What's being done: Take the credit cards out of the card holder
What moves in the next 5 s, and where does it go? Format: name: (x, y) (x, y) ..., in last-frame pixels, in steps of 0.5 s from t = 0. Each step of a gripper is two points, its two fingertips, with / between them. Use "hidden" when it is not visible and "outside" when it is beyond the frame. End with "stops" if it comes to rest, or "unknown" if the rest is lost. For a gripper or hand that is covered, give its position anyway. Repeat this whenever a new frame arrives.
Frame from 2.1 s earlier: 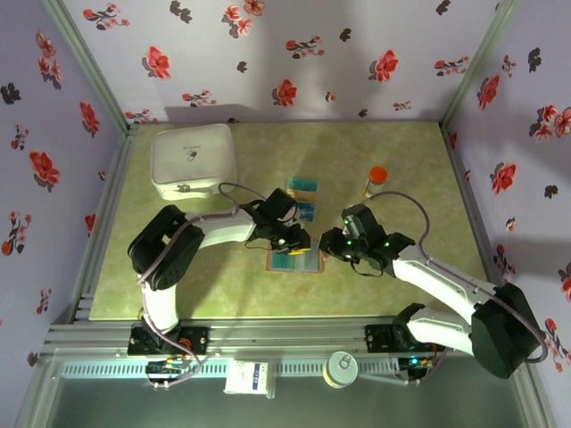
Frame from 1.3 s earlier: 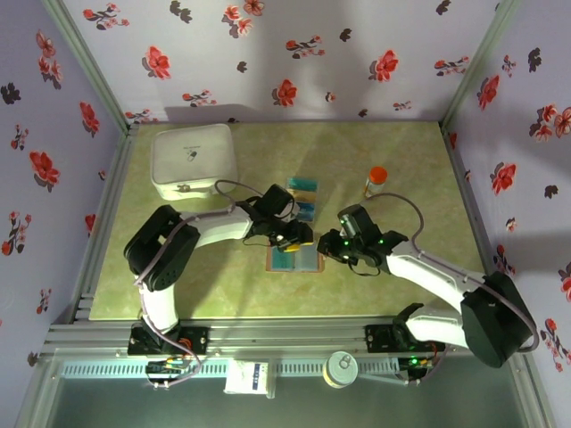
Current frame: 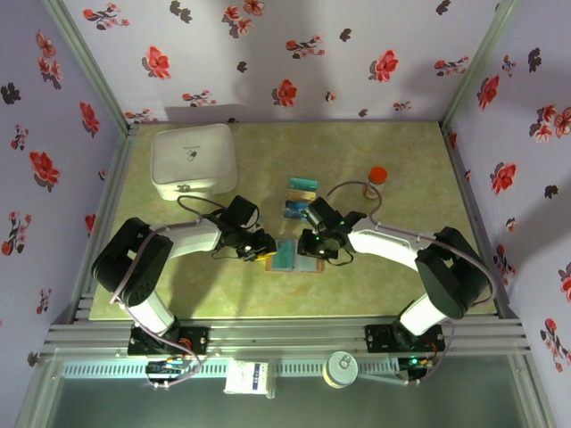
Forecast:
robot's right gripper: (302, 251)/(311, 252) (288, 250)/(293, 251) (285, 250)/(290, 252) (286, 252)/(291, 253) (288, 253)/(293, 254) (291, 251)/(296, 252) (293, 252)/(299, 254) (292, 254)/(298, 255) (289, 253)/(295, 255) (292, 253)/(293, 254) (298, 251)/(299, 251)

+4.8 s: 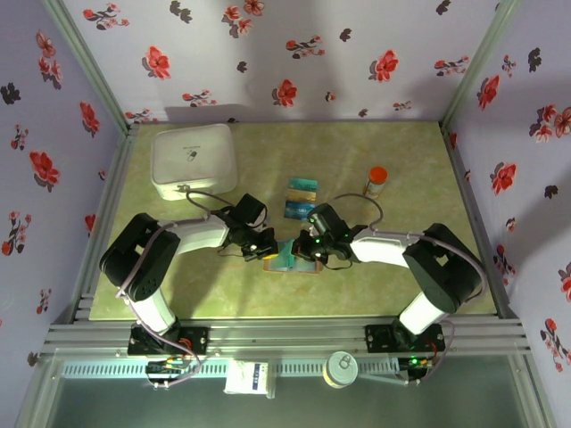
teal credit card: (286, 254) (291, 254) (296, 254) (300, 254) (302, 251) (306, 236) (309, 212) (307, 186) stops
robot's left gripper: (277, 254)/(277, 254) (277, 254)/(277, 254) (277, 254)/(277, 254) (277, 254)/(277, 254) (277, 254)/(277, 254) (276, 254)/(277, 253) (273, 252)/(274, 251) (267, 250)/(269, 249) (261, 248)/(263, 247) stops
robot's right gripper: (293, 252)/(294, 252) (305, 251)/(305, 252) (302, 251)/(304, 252) (301, 252)/(304, 253) (304, 249)/(305, 249) (306, 234)/(307, 234) (311, 211)/(311, 210) (308, 182)/(309, 182) (304, 178)/(305, 177) (305, 184)/(306, 180) (302, 178)/(307, 174)

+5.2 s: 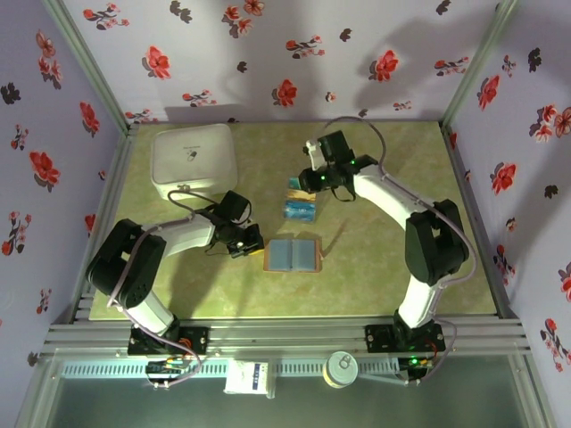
robot's left gripper: (262, 249)/(262, 248) (264, 250)/(264, 249) (267, 253)/(267, 253) (267, 253)/(267, 253) (267, 253)/(267, 253) (249, 248)/(258, 244) (215, 235)/(243, 225) (183, 219)/(214, 214) (164, 202)/(196, 203) (158, 196)/(190, 196) (158, 199)/(189, 198)
robot's right gripper: (301, 183)/(306, 182) (288, 227)/(293, 228) (276, 249)/(283, 250) (276, 254)/(282, 255) (283, 255)/(289, 256) (292, 247)/(307, 247) (325, 223)/(357, 226) (369, 217)/(402, 222) (378, 207)/(410, 209) (383, 196)/(415, 200) (384, 196)/(414, 201)

